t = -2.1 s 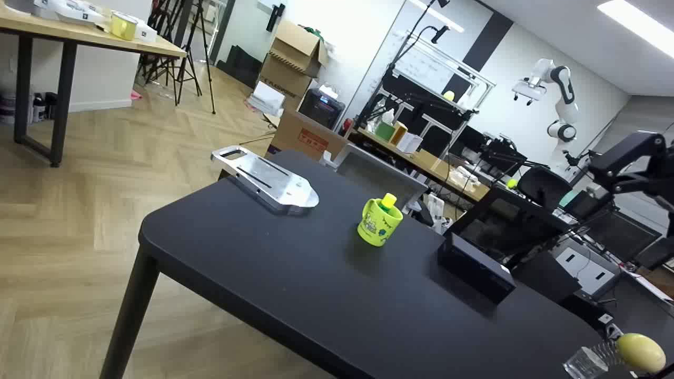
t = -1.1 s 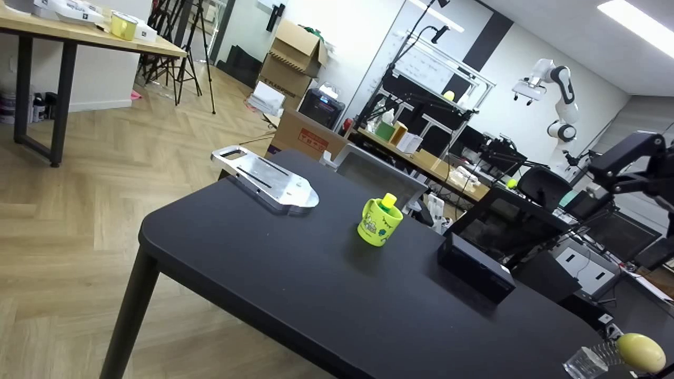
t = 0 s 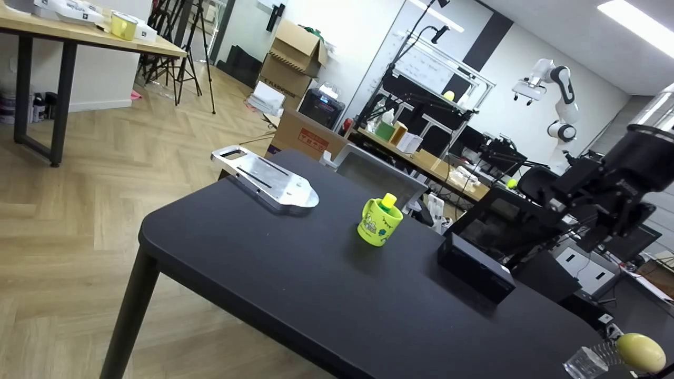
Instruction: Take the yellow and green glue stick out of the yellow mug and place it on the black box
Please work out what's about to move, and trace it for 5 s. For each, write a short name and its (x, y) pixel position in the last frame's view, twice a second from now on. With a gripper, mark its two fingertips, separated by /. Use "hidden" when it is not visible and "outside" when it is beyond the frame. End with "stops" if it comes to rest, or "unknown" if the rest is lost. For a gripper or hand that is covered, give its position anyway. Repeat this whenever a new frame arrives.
gripper: (582, 246)/(547, 224) (516, 230)/(492, 216) (471, 220)/(450, 211) (444, 216)/(421, 205) (443, 214)/(420, 203) (443, 214)/(420, 204) (437, 208)/(416, 198) (427, 206)/(407, 198) (422, 206)/(402, 198) stops

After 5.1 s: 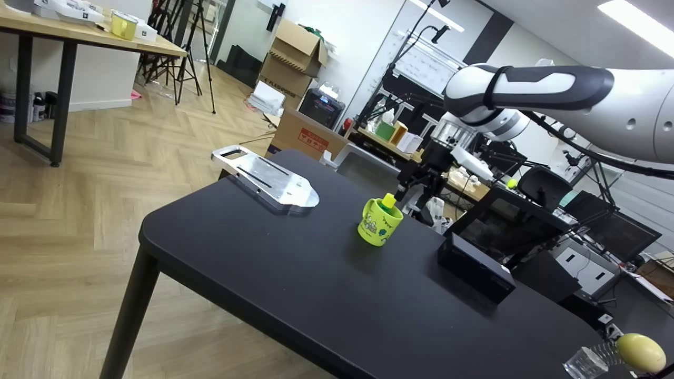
yellow and green glue stick: (380, 216) (380, 216) (380, 216) (391, 211) (402, 206) (425, 197) (450, 201) (472, 209) (477, 221) (472, 230) (472, 230)
gripper: (418, 208)/(398, 201) (404, 202)/(384, 196) (396, 202)/(382, 199) (393, 204)/(386, 203) (410, 195)/(403, 192) (433, 184)/(426, 181) (459, 189)/(452, 186) (482, 199)/(475, 196) (488, 212)/(480, 209) (482, 221)/(473, 217) (488, 218)/(469, 209)

